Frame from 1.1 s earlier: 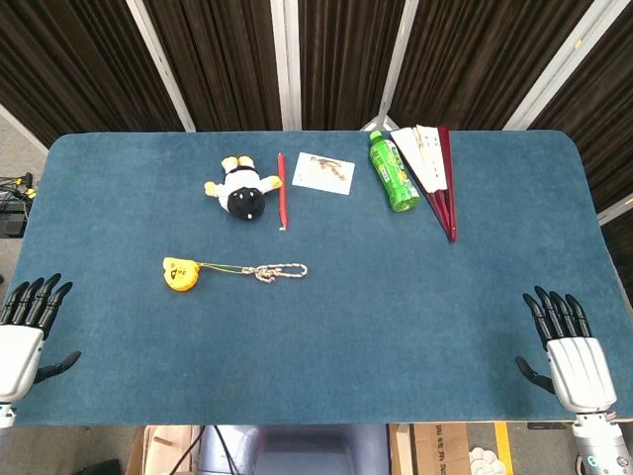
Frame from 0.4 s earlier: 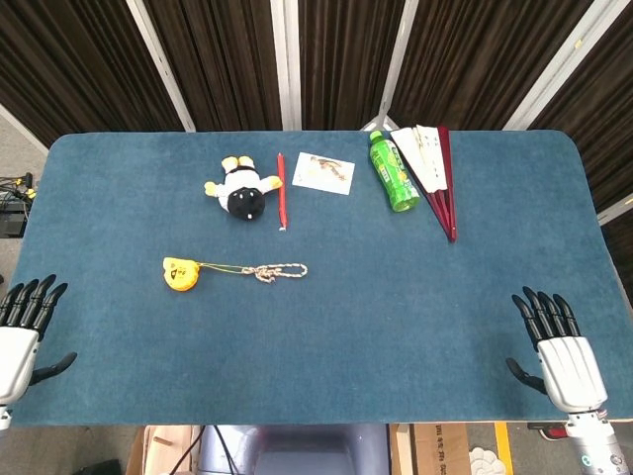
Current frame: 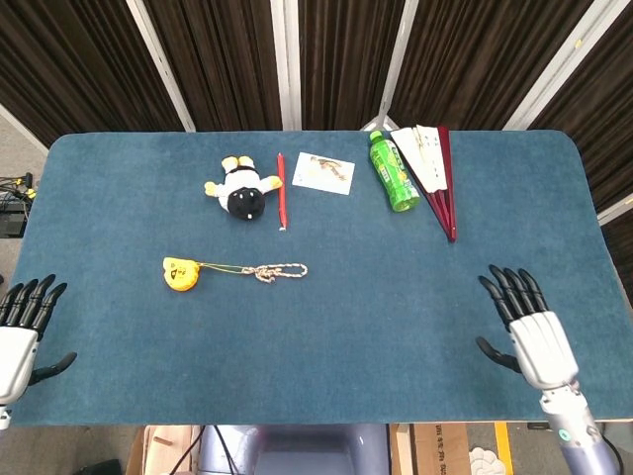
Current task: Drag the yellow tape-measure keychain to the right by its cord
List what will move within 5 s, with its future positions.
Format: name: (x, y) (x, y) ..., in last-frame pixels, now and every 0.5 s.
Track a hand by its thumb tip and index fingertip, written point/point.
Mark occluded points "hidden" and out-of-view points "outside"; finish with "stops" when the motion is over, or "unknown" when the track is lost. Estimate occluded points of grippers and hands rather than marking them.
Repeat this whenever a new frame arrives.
right robot hand: (478, 339)/(481, 278) (394, 303)/(384, 270) (344, 293)/(334, 270) (325, 292)/(318, 275) (306, 284)/(301, 271) (302, 280)/(299, 270) (301, 280)/(298, 271) (299, 280)/(296, 272) (299, 278)/(296, 272) (301, 275)/(298, 269) (316, 270)/(314, 264)

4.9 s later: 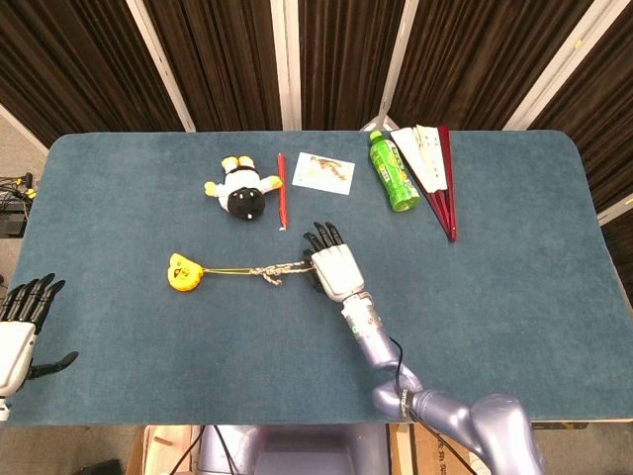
yellow tape-measure keychain: (185, 273) (206, 279) (245, 288) (292, 293) (344, 295) (388, 293) (419, 282) (430, 277) stops
right robot hand: (311, 270)/(309, 264) (336, 269)/(333, 264) (374, 263)/(372, 258) (420, 253)/(419, 248) (468, 241)/(469, 235) (503, 220)/(505, 214) (533, 207)/(536, 201) (544, 210)/(547, 192) (532, 236)/(545, 184) (518, 291)/(530, 235) (520, 340)/(529, 282)

